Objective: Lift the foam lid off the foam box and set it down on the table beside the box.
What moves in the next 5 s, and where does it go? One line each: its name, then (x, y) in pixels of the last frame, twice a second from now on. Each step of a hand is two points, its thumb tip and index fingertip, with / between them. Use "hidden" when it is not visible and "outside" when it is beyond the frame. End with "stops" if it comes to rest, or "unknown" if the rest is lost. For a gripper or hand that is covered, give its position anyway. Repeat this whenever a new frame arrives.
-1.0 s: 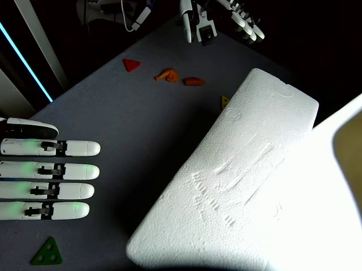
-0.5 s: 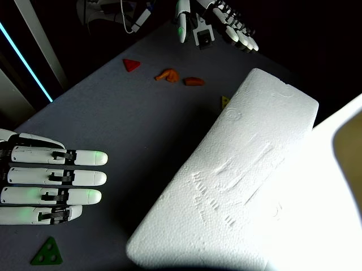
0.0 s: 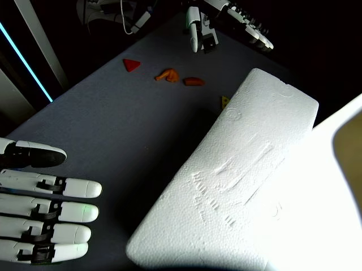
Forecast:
white foam lid: (238, 178) (238, 178) (238, 178) (238, 178) (238, 178) (238, 178) (238, 178) (239, 178) (239, 177) (242, 178) (245, 171)
left robot hand: (65, 156)/(101, 189) (80, 181)/(107, 239) (93, 207)/(127, 269) (99, 221)/(137, 270) (110, 226)/(147, 270) (123, 225)/(161, 270) (130, 224)/(168, 270) (133, 224)/(171, 270) (137, 221)/(173, 270) (135, 235)/(172, 270) (131, 229)/(173, 270)
right robot hand: (195, 51)/(258, 39) (207, 64)/(282, 54) (213, 69)/(286, 63) (219, 73)/(288, 66) (220, 79)/(287, 76) (223, 86)/(290, 84) (225, 90)/(290, 88) (227, 93)/(289, 88) (230, 91)/(289, 89) (235, 91)/(289, 89) (236, 82)/(292, 77)

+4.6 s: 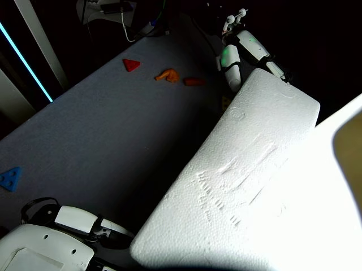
white foam lid: (242, 178) (246, 169) (247, 158) (232, 144) (209, 128) (180, 114) (155, 110) (142, 117) (140, 133) (138, 139) (138, 139)
left robot hand: (135, 238)/(171, 270) (130, 227)/(173, 270) (123, 215)/(170, 265) (103, 200)/(146, 246) (79, 182)/(117, 223) (50, 161)/(85, 202) (26, 150)/(62, 191) (24, 153)/(56, 190) (35, 163)/(63, 201) (44, 163)/(74, 205) (54, 150)/(90, 184)
right robot hand: (236, 91)/(289, 89) (236, 80)/(292, 74) (234, 69)/(292, 58) (224, 57)/(281, 39) (209, 42)/(263, 22) (192, 28)/(242, 11) (174, 25)/(222, 14) (163, 31)/(210, 29) (160, 50)/(207, 57) (162, 56)/(208, 70) (166, 51)/(216, 64)

